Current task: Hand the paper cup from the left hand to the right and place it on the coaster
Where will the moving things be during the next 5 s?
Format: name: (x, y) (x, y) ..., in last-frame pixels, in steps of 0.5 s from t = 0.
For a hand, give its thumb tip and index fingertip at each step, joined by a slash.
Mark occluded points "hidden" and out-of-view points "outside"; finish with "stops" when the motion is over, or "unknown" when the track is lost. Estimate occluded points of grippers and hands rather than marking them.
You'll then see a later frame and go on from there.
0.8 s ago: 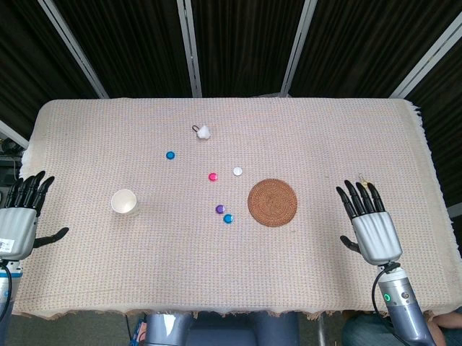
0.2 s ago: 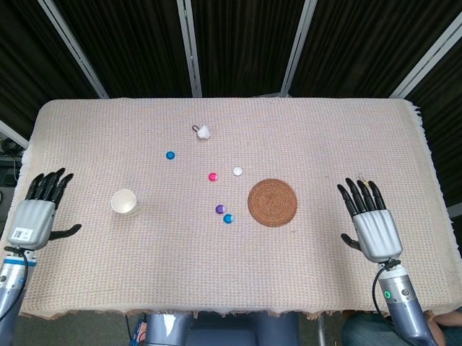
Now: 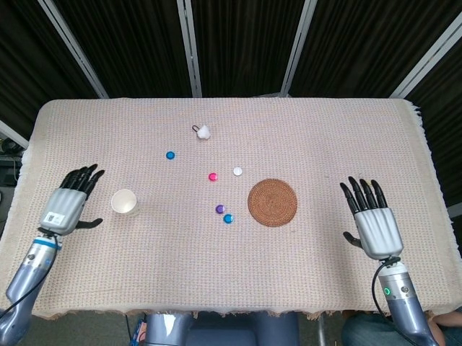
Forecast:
white paper cup: (126, 203) (126, 203) (134, 204) (164, 211) (203, 229) (211, 231) (212, 231) (212, 231) (212, 231) (212, 230) (213, 224)
left robot hand: (102, 220)/(104, 171) (115, 216)/(120, 183) (131, 214)/(138, 191) (160, 221)/(170, 199) (196, 238)/(211, 217) (203, 240)/(229, 205) (145, 213)/(152, 164) (98, 208)/(88, 155) (64, 208)/(43, 155) stops
right robot hand: (344, 233)/(341, 183) (352, 230)/(351, 179) (357, 227)/(358, 177) (359, 226)/(361, 175) (363, 225)/(366, 174) (363, 225)/(365, 174) (354, 230)/(354, 180) (300, 241)/(282, 198) (242, 250)/(206, 214) (217, 246)/(185, 216) (215, 237)/(196, 216)

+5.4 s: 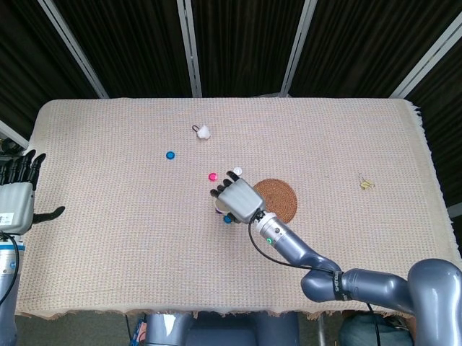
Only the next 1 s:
white paper cup: (227, 204) (268, 193) (277, 194)
right robot hand: (228, 216)/(212, 192) (267, 203)/(254, 180) (279, 208)/(260, 175)

